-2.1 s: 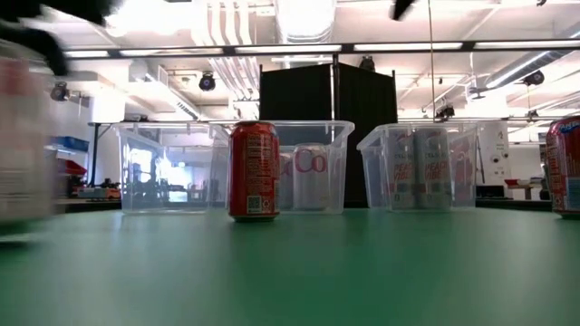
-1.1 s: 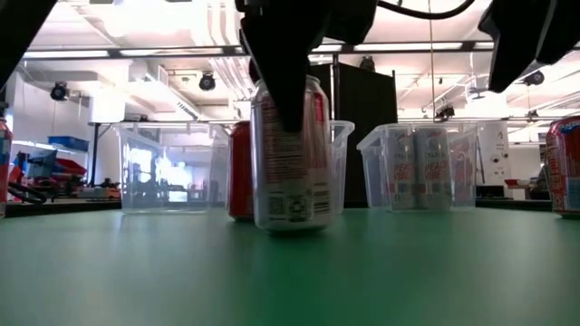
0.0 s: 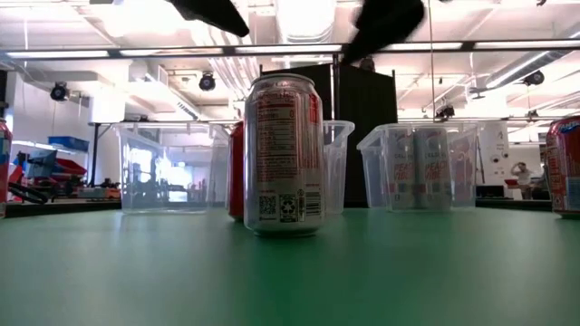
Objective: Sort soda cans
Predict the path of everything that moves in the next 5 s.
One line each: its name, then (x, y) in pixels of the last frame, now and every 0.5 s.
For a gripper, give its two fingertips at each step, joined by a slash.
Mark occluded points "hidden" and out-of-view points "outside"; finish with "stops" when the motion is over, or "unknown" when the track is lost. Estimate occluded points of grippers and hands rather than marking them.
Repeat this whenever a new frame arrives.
silver Diet Coke can: (284, 156) (284, 156) (284, 156) (284, 156) (284, 156) (283, 156) (288, 42) (283, 110) (281, 156) (279, 171) (279, 176)
left gripper: (246, 34)/(241, 0) (233, 18)/(227, 0) (221, 47)/(216, 0) (216, 72)/(212, 27) (211, 96)/(208, 53) (206, 107)/(211, 74) (194, 86)/(197, 51) (194, 89)/(202, 58) (196, 106)/(213, 81) stops
right gripper: (343, 62)/(358, 25) (275, 77)/(271, 27) (268, 98)/(260, 72) (269, 111)/(262, 96) (270, 125)/(265, 119) (268, 127)/(262, 123) (292, 20)/(277, 12) (283, 94)/(273, 90) (279, 138)/(270, 134) (276, 150)/(267, 147) (284, 150)/(275, 148)

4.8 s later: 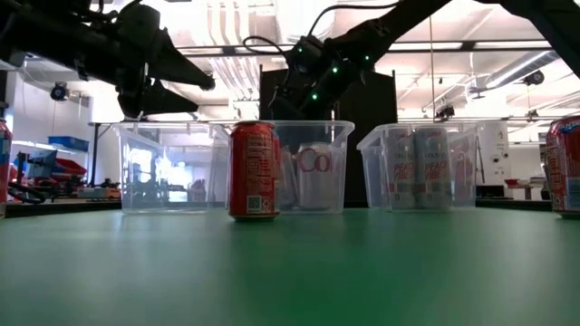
right gripper: (274, 154)/(265, 151) (299, 144)/(291, 144) (324, 134)/(318, 137) (333, 134)/(329, 139) stops

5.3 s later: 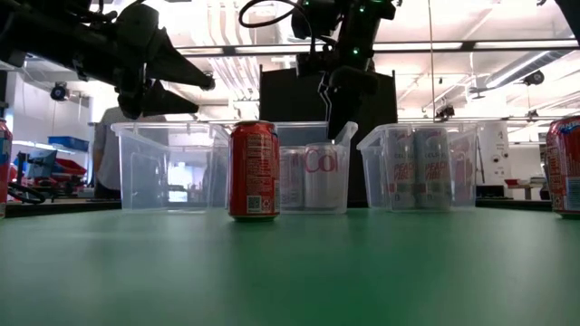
left gripper: (198, 109)/(215, 84) (201, 98)/(210, 70) (198, 67)/(196, 30) (173, 50)/(170, 14) (132, 67)/(137, 41) (91, 84)/(103, 69) (63, 98)/(64, 87) (40, 112)/(24, 103) (22, 125)/(0, 119) (14, 137)/(0, 133) (6, 150)/(0, 147)
right gripper: (333, 138)/(330, 140) (332, 137)/(328, 139) (327, 119)/(323, 122) (322, 87)/(313, 90) (324, 76)/(306, 71) (326, 66)/(299, 53) (327, 65)/(300, 52) (328, 68)/(303, 56) (331, 70)/(307, 59) (337, 72)/(315, 60) (343, 74)/(322, 61)

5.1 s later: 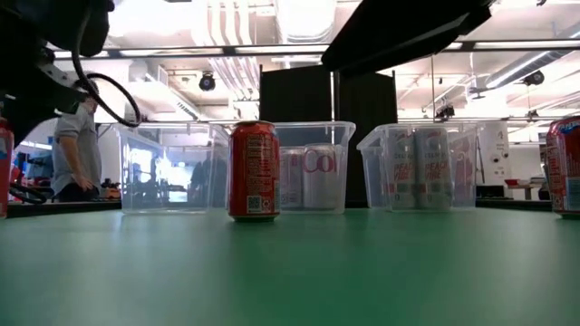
red Fanta can: (2, 168) (77, 108) (152, 49) (185, 71) (185, 121) (182, 153) (179, 172) stops
left gripper: (5, 152)/(0, 149) (74, 102)/(76, 94) (144, 52)/(153, 38) (177, 74)/(186, 62) (180, 123)/(186, 115) (177, 157)/(183, 150) (173, 171)/(182, 167) stops
right gripper: (344, 74)/(324, 62) (353, 58)/(337, 40) (361, 41)/(351, 18) (363, 35)/(357, 13) (360, 47)/(355, 32) (358, 64)/(352, 54) stops

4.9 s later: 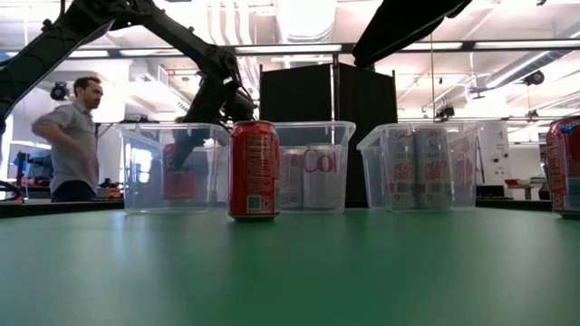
red Fanta can: (179, 172) (179, 176) (179, 180) (179, 180) (179, 180) (179, 180) (183, 180) (186, 180) stops
clear plastic bin: (174, 168) (174, 168) (174, 168) (178, 168) (178, 168) (178, 168) (177, 168) (176, 168) (176, 168) (183, 168) (193, 168)
left gripper: (175, 170)/(183, 167) (174, 173)/(183, 169) (174, 177)/(182, 172) (175, 176)/(191, 174) (185, 147)/(195, 147) (198, 124)/(202, 123) (191, 132)/(194, 131) (183, 141)/(186, 139) (198, 146)/(202, 145) (210, 153)/(213, 151) (209, 148)/(207, 145)

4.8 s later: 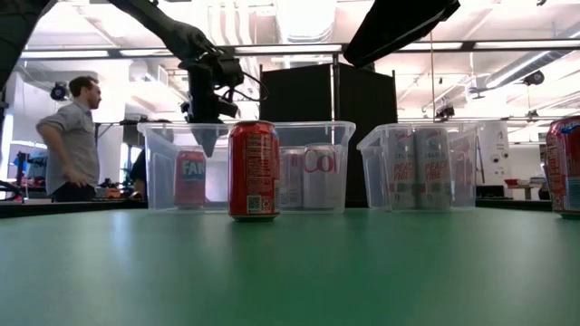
left gripper: (208, 158)/(211, 156) (210, 134)/(201, 129) (171, 129)/(153, 127) (154, 140)/(141, 139) (150, 139)/(141, 139) (168, 101)/(156, 81) (186, 63)/(171, 23) (206, 72)/(190, 38) (227, 112)/(212, 101) (247, 145)/(231, 152) (258, 151)/(234, 154)
right gripper: (356, 67)/(344, 56) (349, 69)/(340, 62) (349, 69)/(340, 62) (349, 69)/(340, 62) (350, 69)/(340, 60) (338, 106)/(326, 99) (326, 143)/(313, 138) (308, 163)/(295, 160) (286, 171)/(276, 170) (270, 178)/(262, 178) (278, 179)/(270, 178)

